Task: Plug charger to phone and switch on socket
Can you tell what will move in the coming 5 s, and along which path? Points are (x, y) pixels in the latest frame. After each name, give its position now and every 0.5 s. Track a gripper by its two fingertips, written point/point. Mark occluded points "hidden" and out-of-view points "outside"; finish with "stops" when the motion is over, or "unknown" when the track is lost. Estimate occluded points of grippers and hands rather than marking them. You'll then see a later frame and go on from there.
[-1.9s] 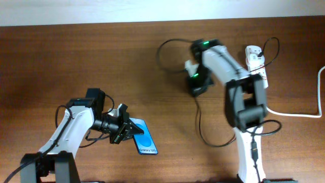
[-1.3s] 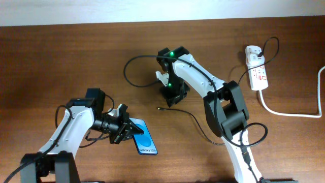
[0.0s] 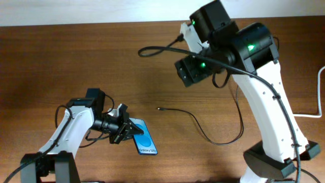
blue Galaxy smartphone: (142, 136) (141, 136) (141, 136) (131, 128) (125, 127) stops
robot's left gripper: (143, 134)/(143, 134) (143, 134)/(143, 134) (142, 133)/(143, 133) (126, 124)/(127, 124) (123, 124)/(124, 124) stops
robot's right gripper: (181, 76)/(204, 63) (185, 94)/(210, 80) (178, 95)/(200, 82) (172, 103)/(190, 89) (170, 109)/(184, 92) (170, 114)/(182, 97) (166, 119)/(174, 105) (163, 118)/(166, 111) (161, 110)/(162, 109) (158, 113)/(161, 108) (159, 114)/(164, 105)

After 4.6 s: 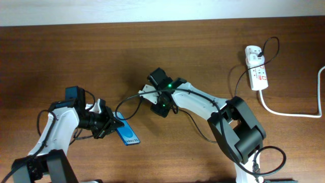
blue Galaxy smartphone: (125, 128) (125, 128) (125, 129) (125, 129) (124, 129) (125, 130) (125, 130) (125, 131) (118, 120) (111, 109) (112, 108)
black charging cable: (235, 100) (234, 100) (234, 101) (233, 103) (232, 104) (231, 103) (229, 102) (229, 101) (230, 101) (229, 102) (226, 105)
robot's left gripper: (123, 126)/(123, 125) (123, 126)/(123, 125) (123, 126)/(123, 126) (122, 127)/(122, 126) (122, 127)/(122, 126) (122, 127)/(122, 126) (122, 127)/(122, 127) (122, 128)/(123, 128) (120, 117)/(120, 116) (109, 110)/(109, 109) (112, 110)/(113, 110)
robot's right gripper: (158, 113)/(161, 108) (160, 114)/(164, 107) (162, 112)/(162, 112) (165, 123)/(165, 122) (158, 129)/(158, 129) (152, 126)/(152, 126) (151, 124)/(151, 124) (154, 124)/(154, 124) (168, 120)/(169, 120) (158, 122)/(158, 122) (149, 125)/(149, 125)

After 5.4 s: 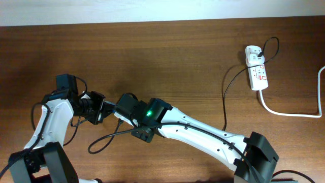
robot's left gripper: (116, 108)/(116, 107) (117, 109)/(117, 109) (117, 109)/(117, 109) (116, 110)/(117, 109) (115, 110)/(115, 110) (113, 112)/(113, 111) stops
robot's right gripper: (145, 127)/(145, 127) (140, 122)/(140, 122) (142, 121)/(142, 121) (141, 122)/(142, 122) (144, 122)/(144, 122) (143, 125)/(143, 125) (143, 128)/(143, 128) (142, 125)/(142, 125) (138, 125)/(138, 125) stops

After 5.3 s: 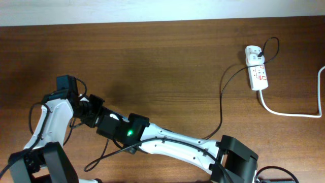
blue Galaxy smartphone: (114, 114) hidden hidden hidden (106, 115) (105, 116) (106, 118) (107, 120) (107, 123) (109, 122) (113, 110)
black charging cable: (221, 112) (220, 112) (220, 112) (219, 113) (221, 105) (219, 103) (219, 103) (219, 103) (219, 102) (219, 99) (216, 91)
robot's left gripper: (112, 113)/(112, 113) (112, 115)/(112, 114) (110, 116)/(111, 115) (109, 115)/(109, 114) (101, 113)/(101, 112) (101, 113)/(101, 112) (102, 115)/(102, 114) (103, 117)/(103, 117) (104, 120)/(104, 119) (105, 121)/(106, 121) (114, 106)/(114, 106)
robot's right gripper: (137, 125)/(137, 124) (138, 126)/(138, 125) (136, 126)/(136, 126) (136, 128)/(136, 128) (141, 122)/(155, 112) (145, 92)/(165, 107) (146, 110)/(160, 125) (144, 106)/(149, 119) (141, 114)/(144, 120) (151, 111)/(151, 111) (163, 112)/(163, 112)

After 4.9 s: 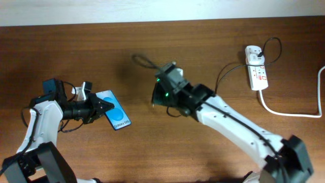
blue Galaxy smartphone: (113, 110) (113, 110) (114, 111) (113, 106) (112, 100) (109, 97) (107, 101) (108, 105) (108, 107) (108, 109) (108, 111)
black charging cable: (216, 90) (219, 95) (222, 99) (221, 100) (219, 100) (221, 100) (222, 100) (222, 100) (222, 98) stops
robot's left gripper: (113, 106)/(113, 106) (114, 107)/(114, 107) (114, 107)/(114, 107) (113, 113)/(114, 112) (119, 95)/(119, 95) (107, 92)/(107, 92) (108, 96)/(108, 96) (108, 101)/(108, 101) (109, 103)/(109, 102) (109, 106)/(109, 106) (108, 107)/(108, 107)
robot's right gripper: (158, 95)/(158, 95) (163, 125)/(176, 126) (156, 131)/(163, 136) (154, 134)/(154, 134) (166, 102)/(167, 102) (159, 117)/(172, 119) (165, 123)/(186, 109) (174, 144)/(174, 144) (176, 97)/(176, 97) (167, 103)/(173, 90) (149, 115)/(151, 100)

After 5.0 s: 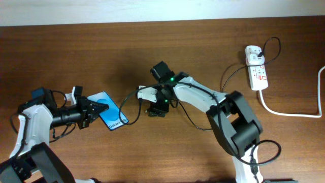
blue Galaxy smartphone: (108, 111) (108, 111) (108, 112) (107, 108) (106, 101) (105, 93) (100, 79) (96, 65) (92, 53) stops
black charging cable: (221, 96) (221, 95) (221, 95) (221, 96) (221, 99) (220, 100) (216, 96) (212, 93) (209, 90) stops
robot's left gripper: (108, 107)/(108, 107) (108, 107)/(108, 107) (108, 108)/(108, 108) (108, 108)/(108, 108) (109, 101)/(109, 100) (102, 83)/(102, 83) (106, 48)/(106, 47) (92, 49)/(92, 49) stops
robot's right gripper: (149, 115)/(151, 100) (147, 99)/(147, 99) (153, 100)/(159, 91) (152, 104)/(152, 104) (162, 115)/(162, 115) (151, 109)/(151, 109) (131, 95)/(131, 95) (129, 82)/(129, 82) (122, 85)/(122, 85) (121, 83)/(121, 83) (121, 82)/(121, 82)

